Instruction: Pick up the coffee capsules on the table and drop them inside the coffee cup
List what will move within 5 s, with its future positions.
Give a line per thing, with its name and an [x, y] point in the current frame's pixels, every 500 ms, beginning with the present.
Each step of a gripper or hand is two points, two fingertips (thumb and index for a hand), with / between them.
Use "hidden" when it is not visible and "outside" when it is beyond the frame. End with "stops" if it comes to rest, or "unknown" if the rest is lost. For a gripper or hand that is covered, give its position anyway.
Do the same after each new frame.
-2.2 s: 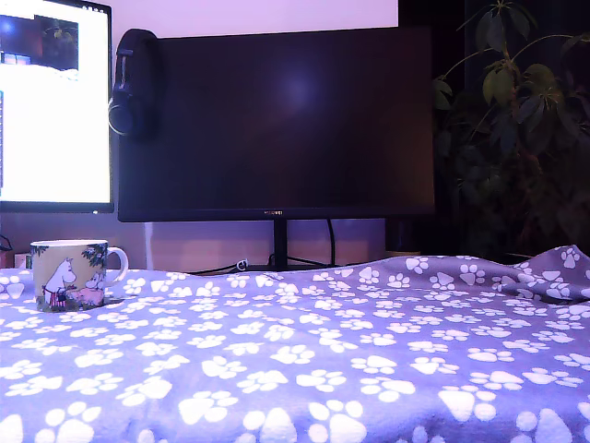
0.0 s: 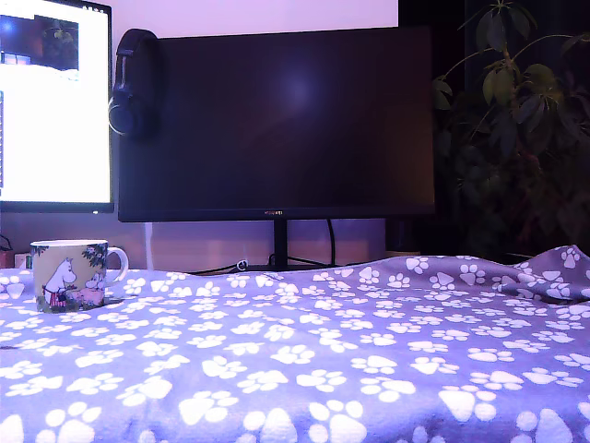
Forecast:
red coffee capsule: hidden hidden hidden [12, 193] [43, 180] [61, 198] [55, 212] hidden hidden hidden hidden
gripper: outside outside outside [7, 198]/[23, 196] [49, 194]/[63, 191] [66, 214]/[79, 211] [56, 228]/[69, 226] [51, 231]/[65, 229] [37, 233]/[77, 226] [64, 226]/[78, 222] [73, 154]/[73, 154]

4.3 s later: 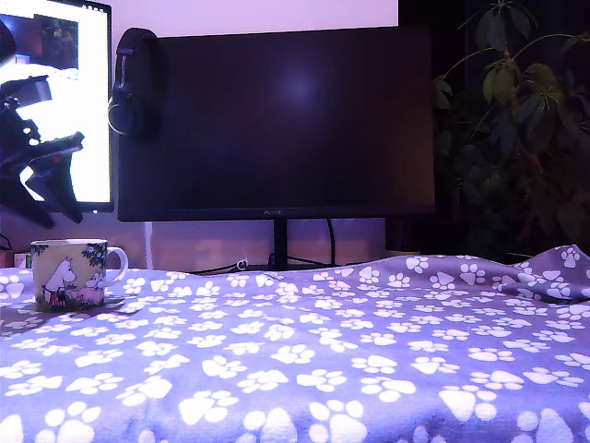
blue coffee capsule: hidden hidden hidden hidden [304, 251] hidden hidden [76, 297] stops
human hand: outside outside outside outside [198, 287]/[171, 262] [71, 292]/[110, 277] [78, 286]/[132, 270] outside outside outside outside
gripper: [49, 230]/[77, 224] [73, 194]/[73, 194] [73, 134]/[73, 134] [40, 166]/[40, 166] outside outside outside outside/[2, 210] outside/[31, 192] outside/[19, 217] outside/[24, 238]

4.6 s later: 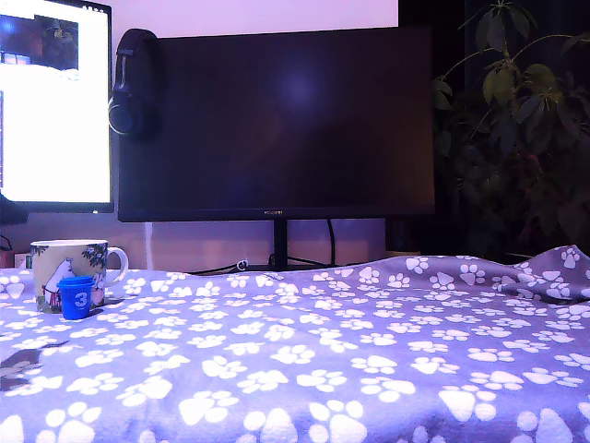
blue coffee capsule: [76, 297] [76, 297] [76, 297] [76, 297] [76, 297] [76, 297] [76, 297] [80, 292] [88, 264] [96, 223] [77, 188]
gripper: outside/[18, 216] outside/[26, 249] outside/[36, 274] [25, 296]/[74, 290] [48, 309]/[95, 305] [62, 310]/[107, 306] [67, 314]/[106, 311] [78, 313]/[95, 312] [103, 300]/[117, 298] [119, 255]/[131, 252] [74, 202]/[91, 200]

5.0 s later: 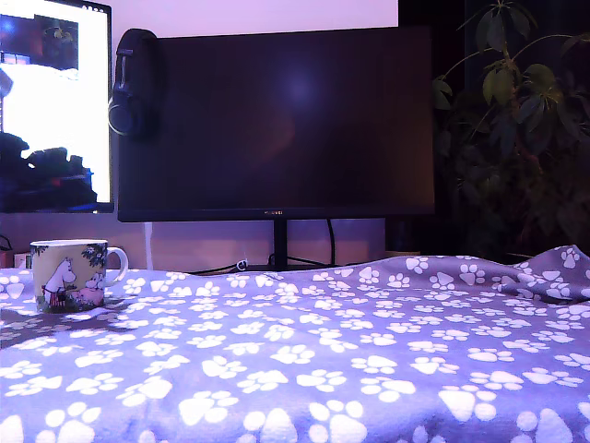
blue coffee capsule: [77, 188] [67, 200] [61, 213] [60, 229] [60, 229] hidden hidden hidden hidden hidden hidden
gripper: [74, 202]/[91, 200] [63, 215]/[81, 213] [50, 226]/[69, 224] [49, 245]/[68, 242] [45, 248]/[69, 245] [34, 248]/[83, 241] [48, 251]/[75, 246] [81, 222]/[81, 222] [73, 156]/[73, 156] [27, 148]/[27, 148] outside

